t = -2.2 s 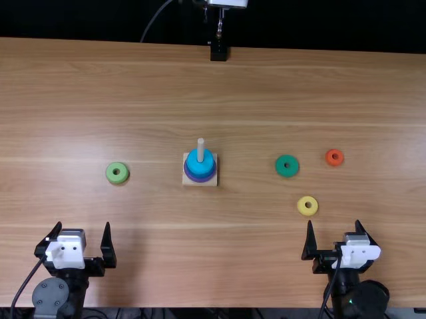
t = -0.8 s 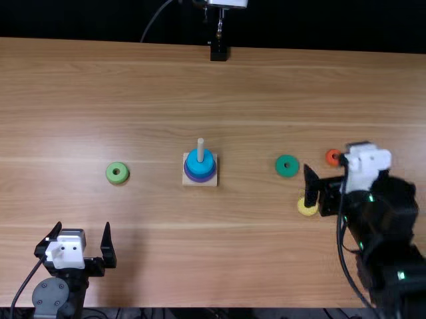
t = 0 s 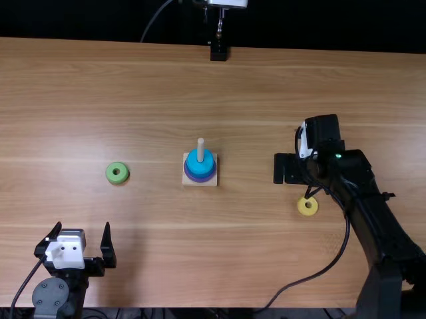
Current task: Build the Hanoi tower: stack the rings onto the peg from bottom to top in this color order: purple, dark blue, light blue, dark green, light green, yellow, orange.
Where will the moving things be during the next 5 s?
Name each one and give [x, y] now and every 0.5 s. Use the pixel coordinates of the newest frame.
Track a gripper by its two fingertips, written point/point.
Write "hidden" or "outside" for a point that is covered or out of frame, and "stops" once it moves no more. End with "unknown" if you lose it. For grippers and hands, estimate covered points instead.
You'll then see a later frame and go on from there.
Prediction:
robot's right gripper: [275, 167]/[313, 168] [270, 166]/[307, 167] [268, 161]/[304, 162] [267, 162]/[303, 163] [270, 162]/[300, 163] [274, 164]/[296, 164] [266, 156]/[289, 154] [233, 141]/[260, 134] [201, 140]/[227, 130] [195, 142]/[221, 131] [187, 140]/[213, 130]

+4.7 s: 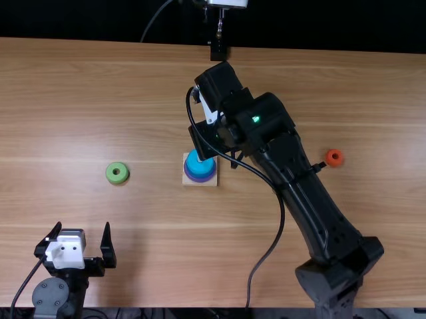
robot's right gripper: [195, 142]/[221, 131] [182, 142]/[207, 131] [181, 143]/[207, 131] [182, 144]/[207, 132] [186, 141]/[211, 130] [187, 142]/[212, 131] [188, 146]/[212, 136] stops

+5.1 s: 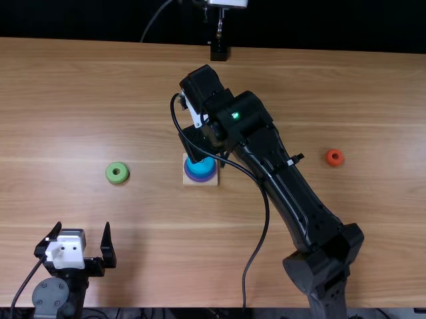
dark green ring: hidden hidden hidden hidden hidden hidden hidden [262, 169] [263, 169] [261, 160] [255, 142]
robot's right gripper: [188, 146]/[212, 135] [187, 146]/[212, 134] [196, 138]/[222, 126] [244, 158]/[267, 149] [246, 165]/[268, 157] [248, 173]/[270, 165] [247, 173]/[272, 166] [246, 172]/[276, 166] [249, 167]/[280, 165] [251, 166]/[274, 165] [235, 138]/[260, 135]

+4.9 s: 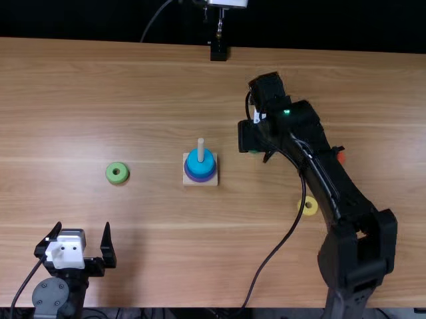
dark green ring: [255, 142] hidden hidden hidden hidden hidden hidden hidden hidden [199, 138] [200, 138]
robot's right gripper: [240, 139]/[264, 137] [222, 129]/[249, 123] [199, 132]/[225, 123] [187, 140]/[213, 129] [184, 138]/[210, 127] [183, 140]/[208, 130] [183, 140]/[209, 130] [183, 141]/[210, 130] [177, 141]/[213, 127] [174, 109]/[215, 94] [195, 114]/[210, 108]

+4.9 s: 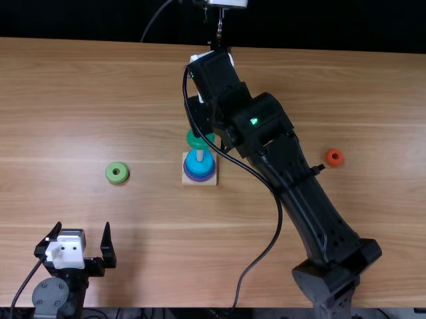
dark green ring: [200, 138] hidden hidden hidden [200, 157] stops
robot's right gripper: [191, 107]/[211, 100] [192, 125]/[198, 122] [195, 132]/[196, 131] [203, 145]/[203, 145] [197, 146]/[216, 137] [240, 110]/[279, 103] [321, 128]/[368, 132] [322, 196]/[370, 196] [318, 212]/[363, 213] [313, 215]/[357, 216] [311, 219]/[355, 220]

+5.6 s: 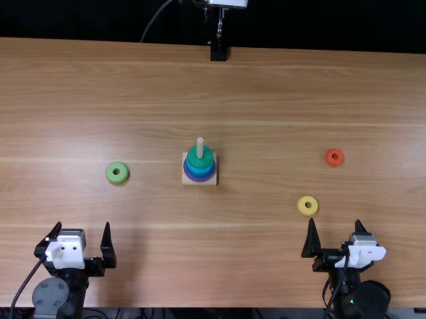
robot's left gripper: [64, 224]/[108, 224] [64, 224]/[108, 224] [63, 226]/[108, 226] [35, 190]/[91, 191] [60, 142]/[108, 143] [87, 155]/[127, 158] [93, 164]/[131, 169] [98, 168]/[135, 174] [100, 170]/[138, 176] [103, 171]/[136, 176] [109, 171]/[130, 174]

